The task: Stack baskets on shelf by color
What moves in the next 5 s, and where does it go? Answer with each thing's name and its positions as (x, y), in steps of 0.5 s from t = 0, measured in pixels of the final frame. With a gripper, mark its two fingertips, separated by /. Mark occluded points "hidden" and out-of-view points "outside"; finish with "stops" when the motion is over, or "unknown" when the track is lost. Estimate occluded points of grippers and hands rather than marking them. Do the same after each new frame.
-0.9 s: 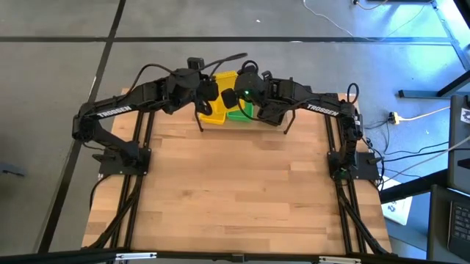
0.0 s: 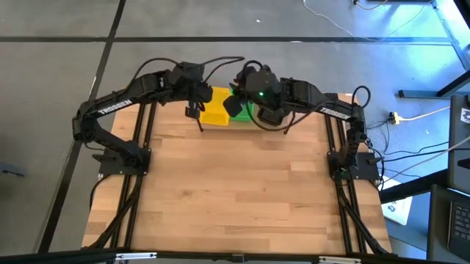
robot's left gripper: (210, 89)/(210, 89) (210, 85)/(210, 85) (211, 86)/(211, 86) (213, 86)/(213, 88) (211, 83)/(211, 86) (197, 84)/(197, 85) (173, 93)/(173, 93) (142, 107)/(142, 107) (123, 120)/(123, 120) (116, 117)/(116, 117) (117, 117)/(117, 117)
robot's right gripper: (230, 84)/(234, 81) (229, 86)/(232, 82) (229, 85)/(232, 81) (229, 83)/(233, 79) (231, 84)/(234, 80) (250, 79)/(250, 79) (285, 100)/(285, 100) (311, 110)/(311, 110) (304, 127)/(304, 127) (331, 127)/(331, 127) (341, 130)/(341, 130)

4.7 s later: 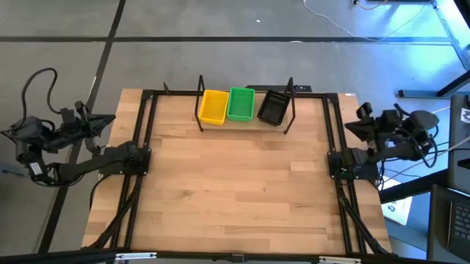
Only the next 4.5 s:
robot's left gripper: (116, 115)/(116, 115) (119, 116)/(119, 116) (154, 115)/(154, 115) (179, 120)/(179, 120) (182, 122)/(182, 122) stops
robot's right gripper: (344, 126)/(344, 126) (340, 129)/(340, 129) (317, 138)/(317, 138) (303, 145)/(303, 145) (297, 154)/(297, 154) stops

